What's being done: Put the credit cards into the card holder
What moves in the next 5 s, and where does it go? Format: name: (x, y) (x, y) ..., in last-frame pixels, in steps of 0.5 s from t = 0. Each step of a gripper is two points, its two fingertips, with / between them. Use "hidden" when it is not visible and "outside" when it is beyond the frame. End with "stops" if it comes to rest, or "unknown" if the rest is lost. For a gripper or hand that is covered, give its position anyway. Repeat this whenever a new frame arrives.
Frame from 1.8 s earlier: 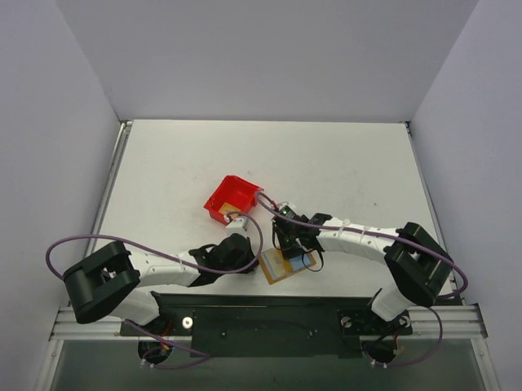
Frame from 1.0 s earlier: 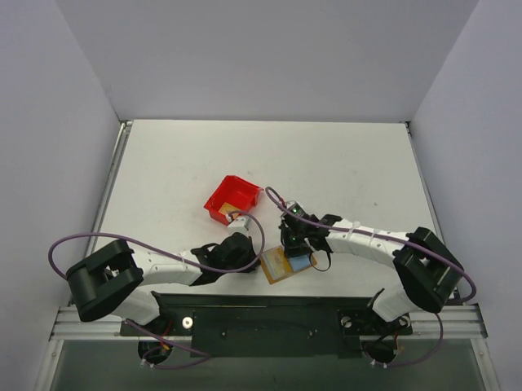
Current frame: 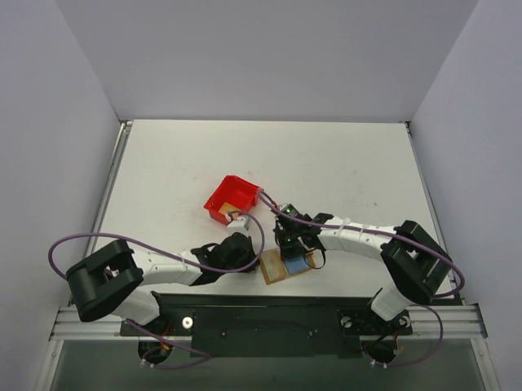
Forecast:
robot's left gripper: (258, 262)/(258, 262) (259, 261)/(259, 261) (260, 261)/(260, 261) (262, 261)/(262, 261) (262, 261)/(262, 261) (262, 261)/(262, 261) (263, 260)/(263, 260) (263, 260)/(263, 260) (249, 265)/(249, 265) (237, 263)/(237, 263) (246, 250)/(246, 250)
robot's right gripper: (281, 259)/(281, 259) (283, 249)/(289, 247) (302, 252)/(317, 248) (312, 255)/(325, 254) (312, 255)/(316, 256) (316, 251)/(316, 251) (305, 245)/(305, 245) (282, 247)/(282, 247) (267, 257)/(268, 257) (257, 261)/(262, 261) (275, 237)/(281, 237)

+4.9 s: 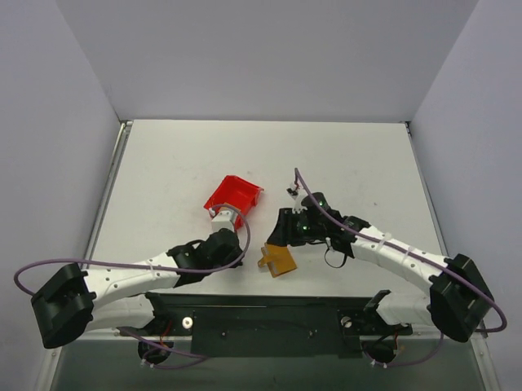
orange card holder: (279, 259) (280, 259) (280, 259) (281, 258) (282, 257) (296, 241) (304, 238) (293, 247) (282, 256) (278, 260) (279, 259)
robot's left gripper: (242, 254)/(242, 254) (274, 240)/(274, 240) (268, 256)/(268, 256) (267, 260)/(267, 260) (270, 259)/(270, 259) (257, 250)/(257, 250) (236, 241)/(236, 241) (234, 245)/(234, 245) (229, 249)/(229, 249) (248, 244)/(249, 245) (275, 246)/(276, 247)
robot's right gripper: (269, 241)/(276, 240) (297, 245)/(303, 246) (297, 246)/(303, 247) (289, 250)/(295, 251) (281, 256)/(285, 256) (297, 237)/(297, 237) (303, 238)/(304, 237) (285, 249)/(286, 248) (264, 265)/(273, 259) (300, 236)/(307, 236) (302, 238)/(308, 238)

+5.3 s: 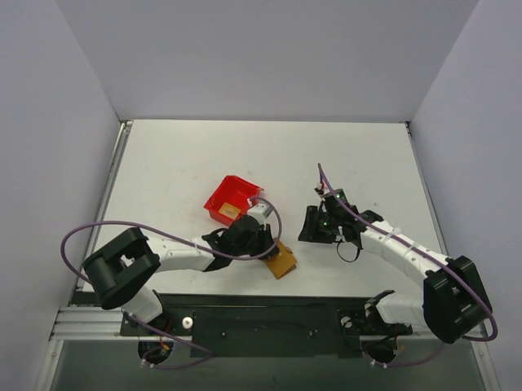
robot's right gripper: (300, 238)/(306, 239) (297, 240)/(303, 241) (290, 244)/(293, 245) (284, 249)/(287, 249) (281, 252)/(283, 253) (281, 253)/(282, 253) (283, 247)/(285, 247) (284, 250)/(285, 249) (284, 252)/(285, 252) stops

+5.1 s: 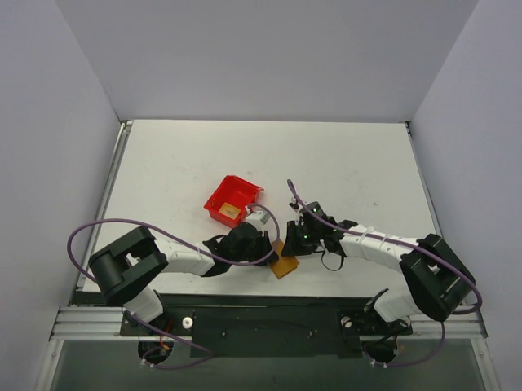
robot's right gripper: (282, 254)/(284, 254) (282, 253)/(283, 253) (282, 254)/(282, 254) (281, 255)/(282, 255) (281, 257)/(282, 257) (281, 257)/(281, 257) (283, 244)/(284, 244) (289, 243)/(290, 243) (286, 247)/(286, 247) (280, 257)/(281, 257) (282, 248)/(283, 248)

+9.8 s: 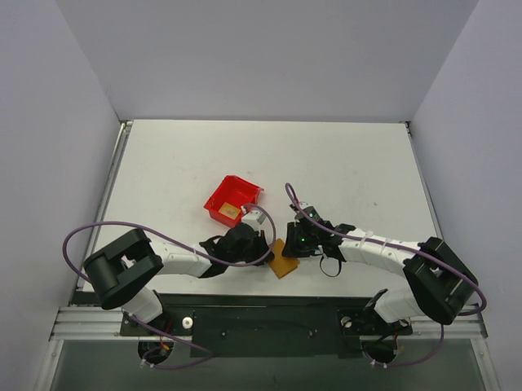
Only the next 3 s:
robot's left gripper: (273, 256)/(273, 256) (272, 255)/(273, 255) (272, 255)/(273, 255) (272, 254)/(273, 255) (272, 254)/(272, 254) (266, 239)/(267, 239) (233, 223)/(245, 223)
robot's right gripper: (283, 254)/(284, 254) (281, 251)/(282, 251) (278, 248)/(279, 248) (272, 247)/(273, 247) (273, 248)/(273, 247) (279, 231)/(281, 231) (301, 231)/(314, 232)

